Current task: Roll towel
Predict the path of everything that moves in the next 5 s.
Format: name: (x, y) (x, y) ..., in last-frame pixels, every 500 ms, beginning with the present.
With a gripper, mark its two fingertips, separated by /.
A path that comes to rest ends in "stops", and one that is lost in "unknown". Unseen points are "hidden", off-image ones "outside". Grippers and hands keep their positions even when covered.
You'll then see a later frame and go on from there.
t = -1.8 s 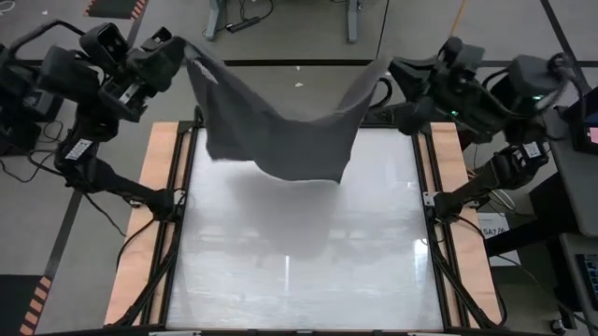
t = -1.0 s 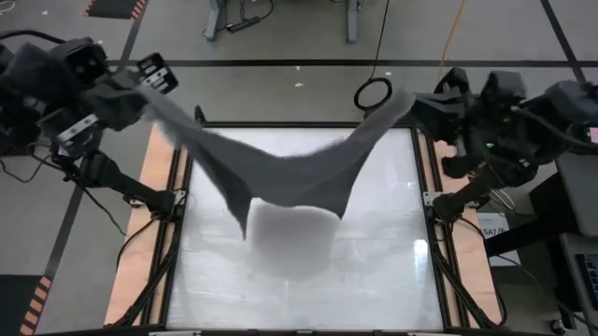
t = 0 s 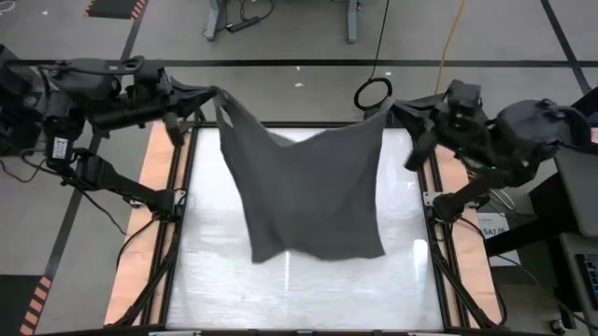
gray towel: (307, 187) (305, 151) (262, 151) (282, 185) (317, 205) (325, 187) (325, 182) (325, 179) (320, 163) (317, 171) (320, 177)
robot's left gripper: (216, 90)/(216, 90) (220, 90)/(220, 90) (133, 96)/(133, 96) (144, 101)/(144, 101) (230, 98)/(230, 98) (261, 98)/(261, 98) (252, 100)/(252, 100) (255, 106)/(255, 106) (261, 61)/(261, 61) (263, 90)/(263, 90) (261, 129)/(261, 129)
robot's right gripper: (389, 103)/(389, 103) (381, 80)/(381, 80) (399, 94)/(399, 94) (418, 111)/(418, 111) (395, 115)/(395, 114) (392, 104)/(392, 104) (376, 115)/(376, 115) (363, 103)/(363, 103) (367, 77)/(367, 77) (374, 110)/(374, 110) (378, 133)/(378, 133)

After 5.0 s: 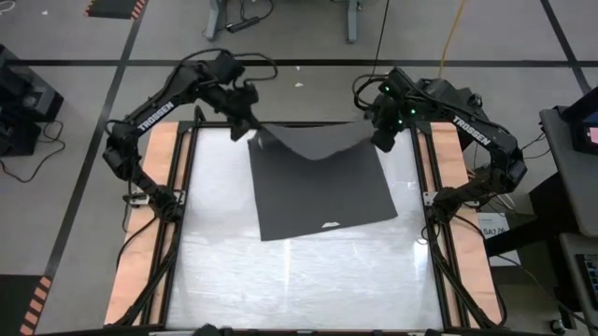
robot's left gripper: (261, 129)/(261, 129) (266, 157)/(266, 157) (265, 163)/(265, 163) (269, 169)/(269, 169) (269, 170)/(269, 170) (272, 174)/(272, 174) (272, 176)/(272, 176) (272, 180)/(272, 182) (273, 183)/(273, 184) (272, 194)/(272, 195) (272, 204)/(270, 211)
robot's right gripper: (378, 133)/(378, 133) (385, 164)/(385, 164) (400, 177)/(400, 177) (404, 175)/(404, 175) (403, 181)/(403, 181) (402, 194)/(402, 194) (398, 205)/(398, 205) (398, 210)/(399, 208) (396, 215)/(401, 210) (387, 209)/(392, 205) (387, 208)/(392, 204)

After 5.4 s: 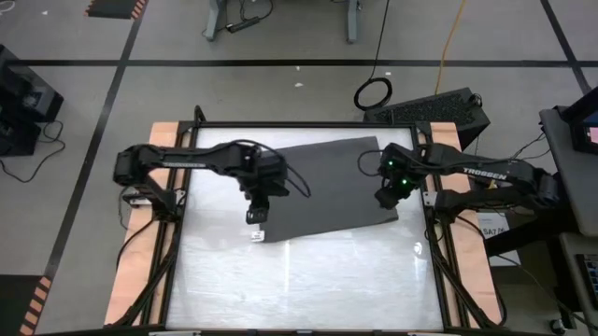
gray towel: (323, 188) (323, 188) (316, 188) (308, 188) (306, 189) (306, 189) (306, 201) (303, 206) stops
robot's left gripper: (267, 204)/(266, 212) (267, 173)/(269, 180) (262, 188)/(265, 192) (261, 178)/(261, 178) (266, 202)/(266, 202) (253, 211)/(253, 211) (249, 217)/(249, 218) (244, 211)/(244, 212) (267, 195)/(267, 195) (283, 185)/(284, 185) (282, 187)/(282, 187)
robot's right gripper: (381, 207)/(386, 204) (358, 181)/(363, 181) (343, 191)/(347, 190) (334, 195)/(337, 194) (342, 196)/(345, 195) (357, 205)/(357, 205) (357, 232)/(357, 232) (354, 230)/(354, 230) (358, 202)/(358, 202) (358, 192)/(358, 192) (359, 193)/(359, 193)

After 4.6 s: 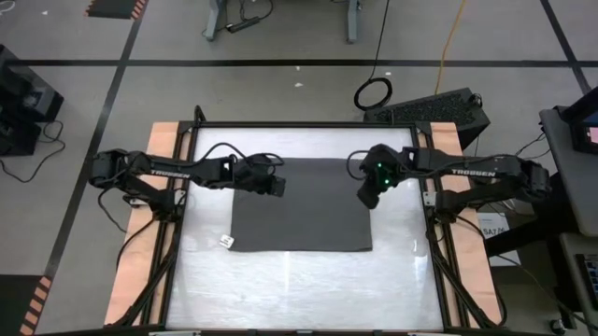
robot's left gripper: (284, 186)/(284, 186) (282, 188)/(282, 188) (277, 191)/(277, 191) (274, 209)/(274, 209) (274, 227)/(274, 227) (276, 230)/(276, 231) (282, 229)/(284, 233) (298, 242)/(300, 246) (319, 243)/(321, 248) (316, 232)/(318, 237) (327, 222)/(328, 226)
robot's right gripper: (359, 192)/(359, 192) (359, 193)/(359, 193) (358, 191)/(358, 191) (359, 197)/(359, 197) (359, 216)/(359, 216) (360, 227)/(360, 227) (370, 248)/(370, 247) (377, 256)/(380, 242) (377, 260)/(377, 242) (374, 265)/(372, 246) (373, 257)/(368, 238)

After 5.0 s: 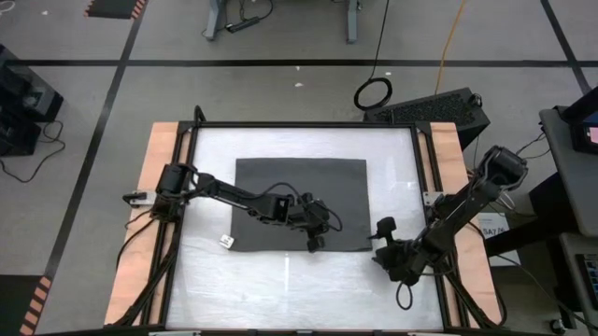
robot's left gripper: (327, 222)/(328, 226) (327, 224)/(328, 227) (327, 225)/(327, 229) (326, 225)/(327, 229) (324, 231)/(324, 234) (322, 230)/(323, 233) (264, 237)/(266, 249) (236, 256)/(237, 274) (241, 250)/(244, 268) (239, 243)/(239, 263) (247, 255)/(246, 275)
robot's right gripper: (373, 257)/(368, 238) (371, 253)/(368, 239) (370, 247)/(369, 238) (371, 248)/(369, 241) (370, 248)/(370, 245) (370, 248)/(370, 248) (375, 254)/(375, 254) stops

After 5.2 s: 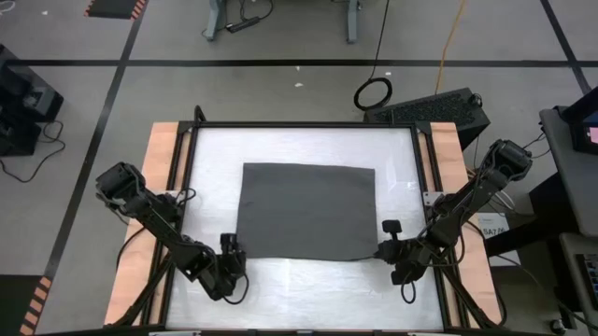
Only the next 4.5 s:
robot's left gripper: (245, 254)/(244, 274) (237, 238)/(236, 257) (236, 240)/(235, 252) (240, 245)/(238, 252) (239, 249)/(239, 249) (241, 242)/(241, 242) (239, 242)/(238, 252) (240, 252)/(237, 262) (244, 244)/(243, 255) (243, 245)/(243, 247)

